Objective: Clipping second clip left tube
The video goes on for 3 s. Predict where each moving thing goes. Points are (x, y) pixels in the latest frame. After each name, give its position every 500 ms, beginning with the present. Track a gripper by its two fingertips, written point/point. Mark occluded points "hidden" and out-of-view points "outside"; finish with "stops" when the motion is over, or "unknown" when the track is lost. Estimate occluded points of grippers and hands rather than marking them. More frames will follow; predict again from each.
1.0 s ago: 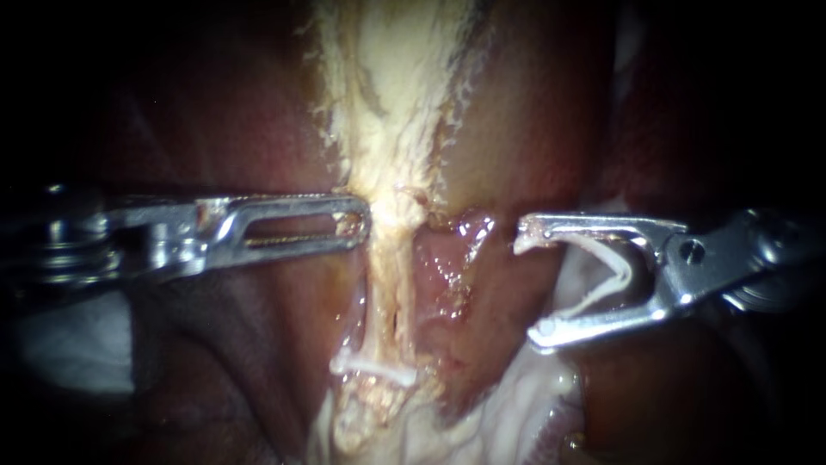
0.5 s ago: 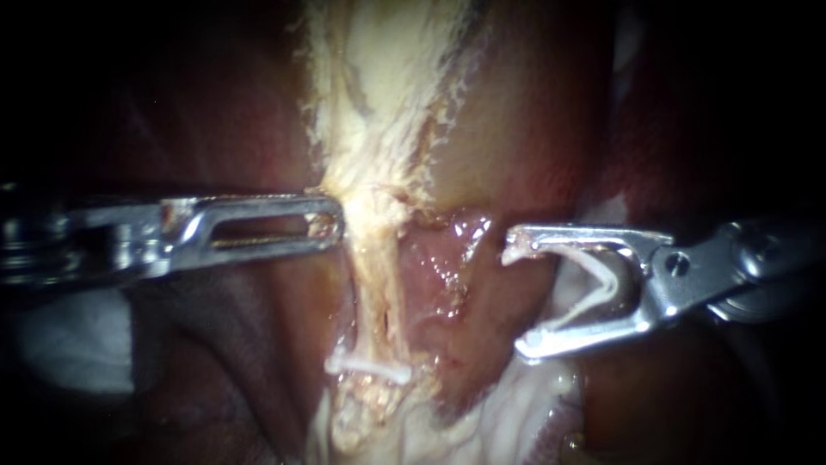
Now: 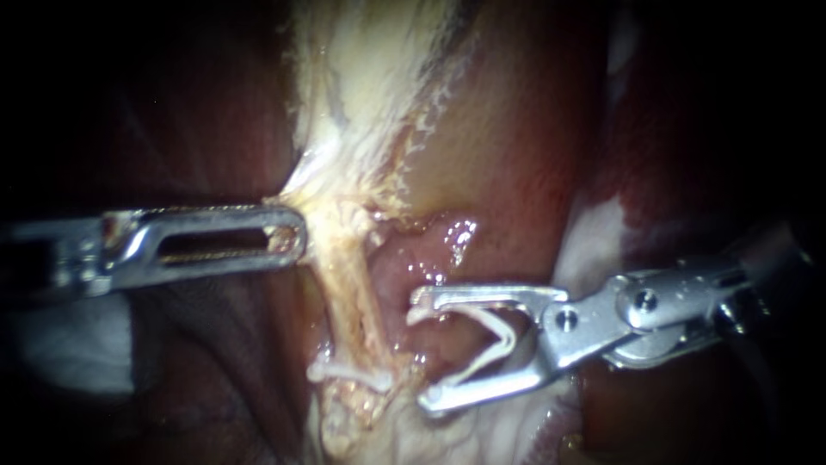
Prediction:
open white surgical clip: (471, 351) (414, 358) (386, 358) (376, 355) (366, 358) (344, 382) (318, 389)
closed white surgical clip: (350, 375) (341, 373) (336, 372) (332, 372) (329, 374) (327, 381) (323, 381)
thick pale tissue tube: (347, 311) (334, 312) (326, 314) (320, 316) (316, 318) stops
thin pale tissue tube: (369, 309) (362, 309) (357, 310) (355, 312) stops
left gripper: (308, 236)/(303, 230) (302, 239)/(297, 233) (299, 243)/(294, 237) (298, 248)/(293, 242) (296, 250)/(291, 245) (293, 244)/(288, 237) (294, 242)/(289, 235)
right gripper: (413, 311)/(422, 403) (362, 320)/(370, 408) (337, 322)/(343, 407) (327, 319)/(333, 403) (316, 323)/(321, 406) (293, 345)/(300, 432) (263, 354)/(271, 438)

